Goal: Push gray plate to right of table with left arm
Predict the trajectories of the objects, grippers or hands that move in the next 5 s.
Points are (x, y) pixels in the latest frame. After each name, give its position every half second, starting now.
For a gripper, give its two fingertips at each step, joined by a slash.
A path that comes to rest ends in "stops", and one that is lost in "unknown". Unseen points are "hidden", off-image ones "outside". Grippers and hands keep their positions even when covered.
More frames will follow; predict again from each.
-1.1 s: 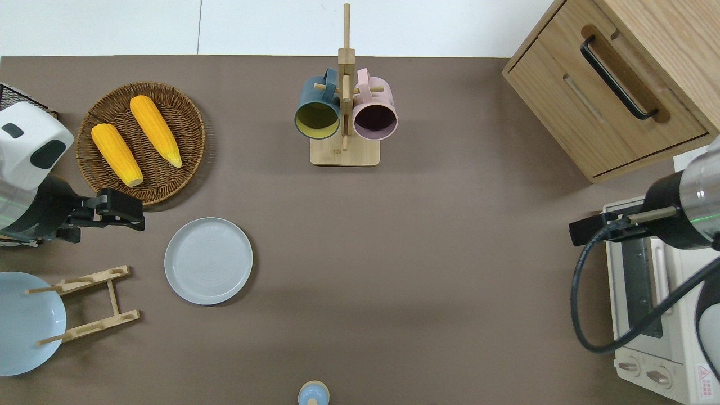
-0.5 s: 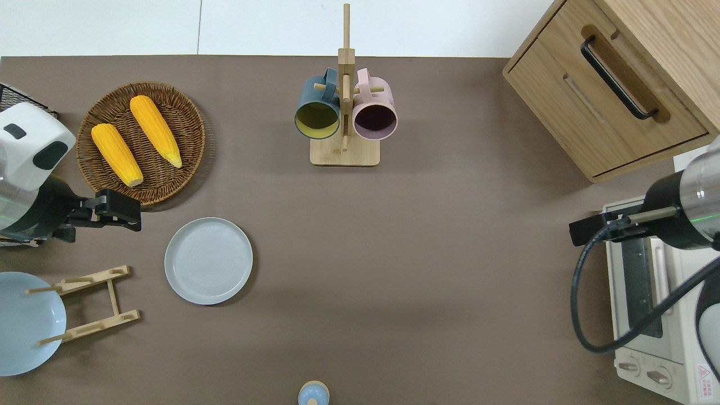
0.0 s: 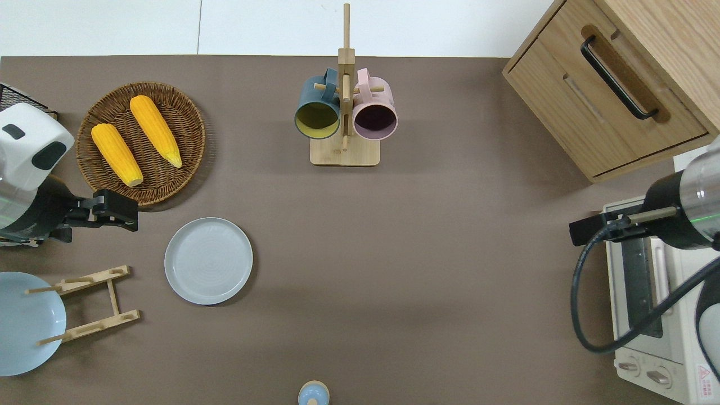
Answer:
gray plate: (208, 261) (208, 261) (208, 261) (208, 261) (205, 264) (202, 267) (201, 268) (201, 268) (256, 262) (314, 256) (356, 254)
left gripper: (137, 226)/(136, 210) (159, 232)/(160, 218) (173, 247)/(174, 236) (189, 270)/(189, 261) (181, 276)/(181, 267) (178, 276)/(178, 267) (178, 276)/(178, 267) (179, 276)/(179, 267) (238, 271)/(237, 262) (302, 266)/(299, 257) (348, 265)/(344, 256)

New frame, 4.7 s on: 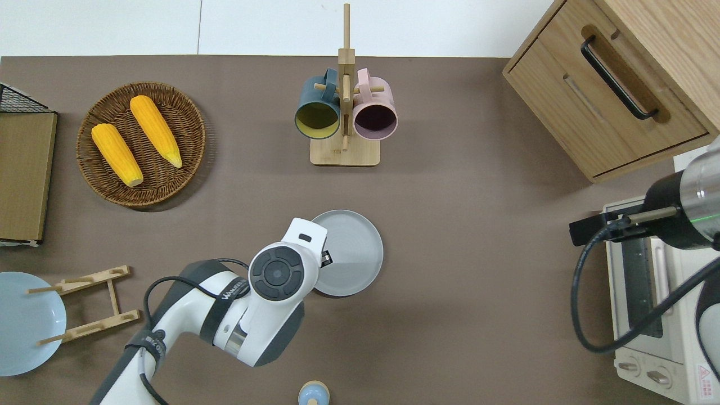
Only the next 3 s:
gray plate: (341, 253) (370, 255) (389, 255) stops
left gripper: (332, 263)/(328, 254) (362, 266)/(357, 258) (382, 268)/(376, 260) (386, 268)/(381, 260) (389, 266)/(384, 258) (357, 250)/(352, 238) (275, 237)/(273, 224)

